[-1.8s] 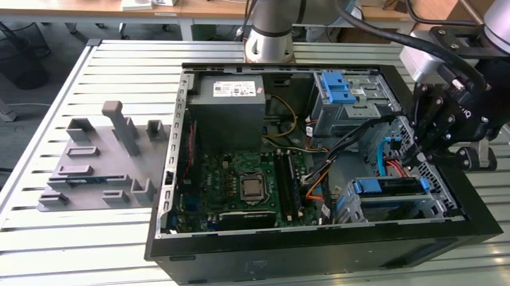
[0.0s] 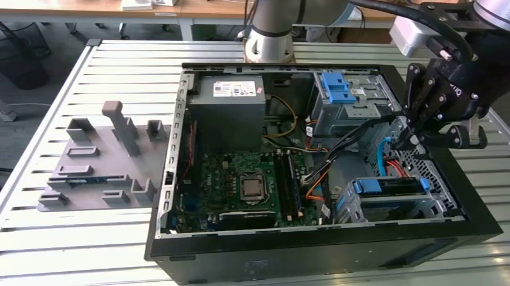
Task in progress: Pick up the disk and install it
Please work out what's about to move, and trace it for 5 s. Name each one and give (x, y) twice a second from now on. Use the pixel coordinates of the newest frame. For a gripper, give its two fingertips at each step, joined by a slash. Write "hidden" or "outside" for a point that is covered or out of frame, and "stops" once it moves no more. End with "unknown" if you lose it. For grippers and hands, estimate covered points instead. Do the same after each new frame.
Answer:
gripper: (405, 145)/(405, 146) (400, 140)/(400, 140) (398, 136)/(398, 137) (397, 136)/(398, 136) (396, 134)/(398, 138) (396, 135)/(398, 139) (394, 138)/(396, 142) (392, 141)/(394, 146) (391, 143)/(393, 148) stops

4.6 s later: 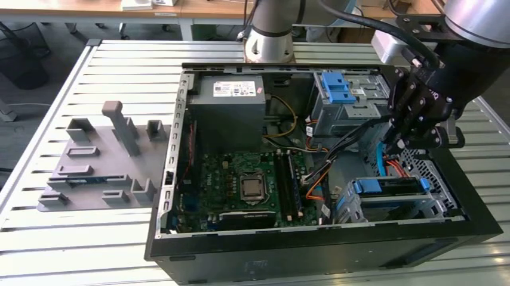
gripper: (390, 142)/(394, 150) (390, 143)/(394, 151) (391, 144)/(393, 149) (389, 140)/(391, 143) (389, 146)/(390, 150) (389, 153)/(391, 157) (389, 154)/(391, 158) (391, 151)/(393, 155) (393, 146)/(396, 154) (395, 146)/(398, 155) (396, 144)/(399, 152)

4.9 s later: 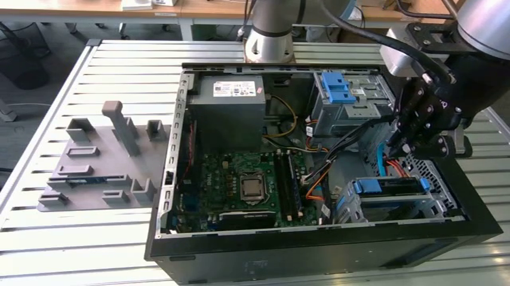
gripper: (396, 144)/(399, 153) (397, 142)/(400, 151) (398, 144)/(401, 152) (396, 145)/(400, 154) (397, 146)/(400, 155) (399, 149)/(401, 153) (396, 152)/(398, 156) stops

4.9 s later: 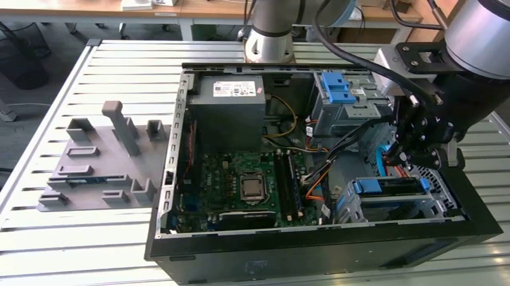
gripper: (396, 156)/(397, 160) (394, 155)/(396, 158) (394, 160)/(395, 164) (395, 166)/(397, 170) (396, 167)/(397, 170) (396, 170)/(397, 174) (396, 171)/(397, 175) stops

